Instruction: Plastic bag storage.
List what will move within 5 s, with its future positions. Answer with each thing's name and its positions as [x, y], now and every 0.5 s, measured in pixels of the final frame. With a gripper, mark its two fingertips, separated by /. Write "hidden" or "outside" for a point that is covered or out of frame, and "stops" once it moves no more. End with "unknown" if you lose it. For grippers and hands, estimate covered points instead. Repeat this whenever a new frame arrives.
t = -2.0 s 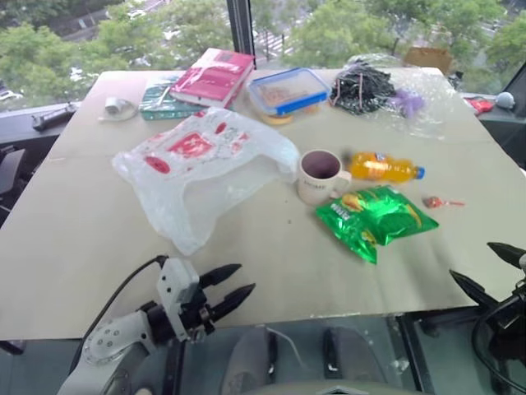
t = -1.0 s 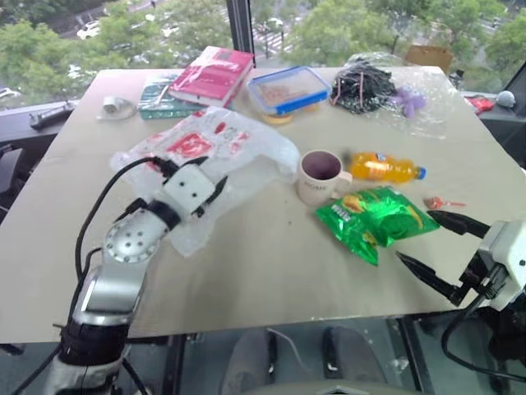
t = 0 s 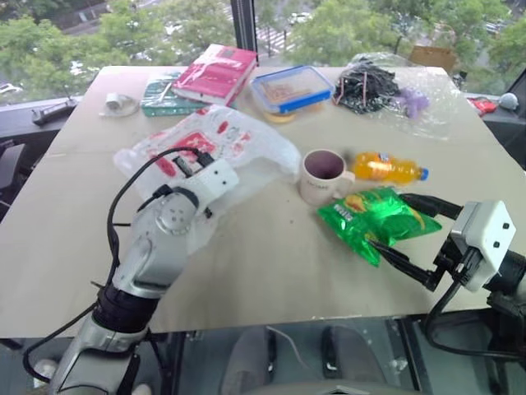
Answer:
white plastic bag with red print: [205, 167] [216, 155] [219, 155] [218, 156] [218, 157] [217, 157] [213, 156] [212, 159] [211, 160] [215, 161] [219, 162]
beige mug: [323, 177] [323, 177] [323, 177] [315, 175] [296, 170] [276, 165] [241, 152] hidden [221, 146] stops
green chip bag: [376, 220] [376, 220] [376, 220] [376, 220] [376, 220] [376, 220] [371, 217] [371, 217] [371, 217] [369, 214] [368, 211]
left gripper: [211, 165]/[219, 171] [185, 113]/[191, 116] [181, 102]/[186, 105] [185, 103]/[189, 106] [190, 103]/[194, 107] [195, 104]/[199, 107] [213, 99]/[217, 103] [221, 125]/[225, 129] [207, 129]/[212, 132] [209, 124]/[213, 127] [215, 123]/[219, 126]
right gripper: [368, 240]/[398, 195] [353, 220]/[383, 183] [346, 192]/[372, 168] [333, 186]/[355, 165] [313, 181]/[330, 165] [294, 177]/[306, 165] [256, 164]/[262, 156] [226, 142]/[233, 135] [233, 150]/[254, 126] [281, 158]/[300, 126] [333, 166]/[347, 139]

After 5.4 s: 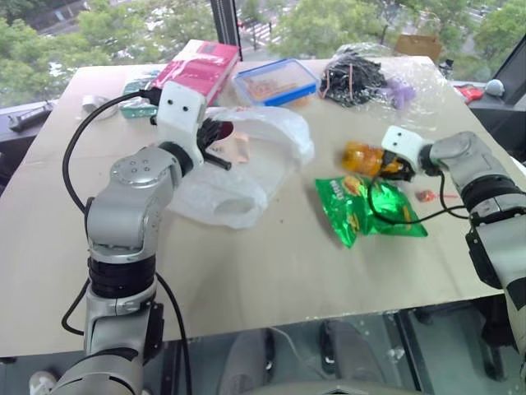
white plastic bag with red print: [222, 162] [224, 161] [226, 159] [237, 165] [248, 172] [259, 178] [234, 171] [237, 177] [249, 186] [256, 189] [252, 189]
beige mug: [222, 146] hidden hidden hidden hidden hidden hidden [256, 146] hidden hidden hidden
orange soda bottle: [377, 162] [331, 161] [277, 163] hidden hidden hidden hidden [238, 173] hidden hidden hidden
left gripper: [219, 123]/[223, 126] [229, 120]/[234, 123] [243, 116]/[247, 120] [245, 124]/[249, 127] [252, 129]/[255, 133] [258, 135]/[262, 138] [244, 113]/[248, 117] [253, 121]/[257, 124] [259, 130]/[284, 147] [254, 162]/[274, 183] [198, 179]/[210, 189]
right gripper: [374, 172]/[384, 150] [329, 173]/[339, 150] [275, 177]/[286, 154] [264, 176]/[276, 153] [289, 179]/[302, 156] [315, 182]/[328, 158] [243, 172]/[257, 152] [291, 158]/[325, 129] [310, 149]/[345, 119] [326, 208]/[348, 171] [281, 244]/[293, 205]

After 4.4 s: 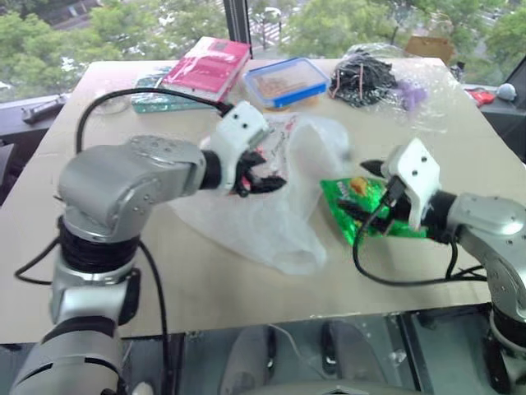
white plastic bag with red print: [256, 189] [253, 189] [258, 180] [257, 177] [259, 178] [263, 178] [265, 176] [263, 173] [260, 174] [257, 175] [252, 171]
green chip bag: [372, 210] [372, 210] [374, 211] [375, 211] [376, 212] [378, 212] [380, 212] [373, 210] [358, 205] [350, 205] [334, 201]
red lollipop: hidden [436, 197] [440, 200] [440, 200] [441, 201] [443, 202] [445, 203] [445, 203] [445, 203] hidden hidden
left gripper: [265, 159]/[287, 182] [209, 176]/[223, 188] [189, 174]/[207, 183] [168, 161]/[189, 168] [197, 156]/[214, 164] [240, 155]/[253, 164] [274, 148]/[281, 154] [272, 134]/[276, 137] [270, 132]/[273, 136] [267, 136]/[271, 139] [264, 132]/[267, 135]
right gripper: [335, 201]/[359, 164] [290, 237]/[304, 198] [270, 231]/[284, 192] [260, 216]/[277, 179] [306, 227]/[330, 191] [366, 243]/[396, 210] [416, 254]/[450, 223] [400, 233]/[430, 201] [399, 213]/[410, 202] [396, 194]/[401, 189] [381, 176]/[385, 170]

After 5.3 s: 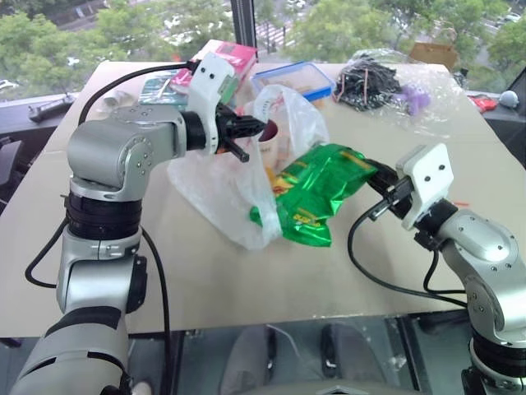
white plastic bag with red print: [248, 165] [249, 171] [254, 184] [254, 181] [252, 181] [258, 184] [257, 183] [256, 183] [258, 184] [251, 183] [245, 181]
green chip bag: [314, 193] [289, 193] [284, 184] [246, 190] [249, 188] [255, 190] [252, 190] [250, 189] [253, 190] stops
red lollipop: [445, 203] [444, 203] [439, 199] [435, 197] hidden hidden hidden [432, 196] [363, 175] hidden hidden
left gripper: [262, 123]/[265, 126] [273, 135]/[276, 139] [282, 154]/[285, 158] [281, 132]/[283, 135] [271, 142]/[273, 146] [275, 147]/[278, 151] [277, 145]/[279, 148] [278, 144]/[281, 146] [283, 146]/[285, 149] [277, 137]/[279, 140] [270, 128]/[273, 131]
right gripper: [362, 166]/[367, 160] [327, 158]/[331, 152] [317, 158]/[322, 152] [271, 170]/[278, 162] [298, 171]/[314, 148] [343, 175]/[362, 148] [380, 186]/[392, 169] [417, 197]/[422, 190] [356, 181]/[360, 175] [281, 155]/[286, 149] [272, 151]/[283, 139]

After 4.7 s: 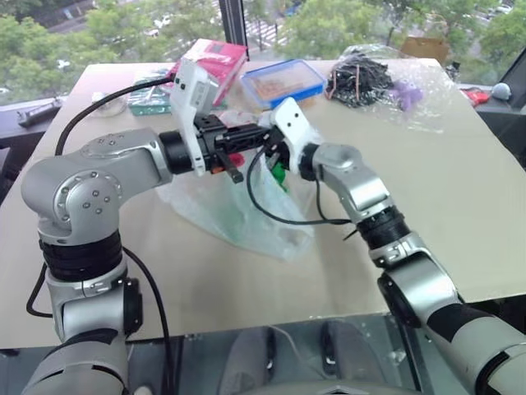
white plastic bag with red print: [245, 183] [245, 181] [245, 179] [250, 180] [255, 181] [255, 176] [261, 170] [289, 107] [338, 50] [362, 112] [359, 167]
green chip bag: [255, 191] [255, 190] [255, 188] [255, 188] [254, 190] [257, 190] [258, 191] [273, 149] [323, 89] [341, 115] [331, 153]
left gripper: [271, 130]/[274, 133] [270, 126]/[272, 129] [268, 122]/[270, 124] [273, 125]/[275, 128] [256, 191]/[255, 205] [287, 234]/[294, 256] [336, 227]/[348, 243] [275, 75]/[287, 79] [261, 0]/[273, 0] [273, 106]/[293, 115] [265, 184]/[289, 198]
right gripper: [260, 148]/[265, 142] [279, 153]/[295, 136] [299, 157]/[325, 130] [319, 140]/[332, 132] [329, 141]/[334, 137] [334, 142]/[338, 138] [342, 143]/[347, 138] [397, 48]/[401, 46] outside [395, 246]/[401, 241] [392, 249]/[403, 239]

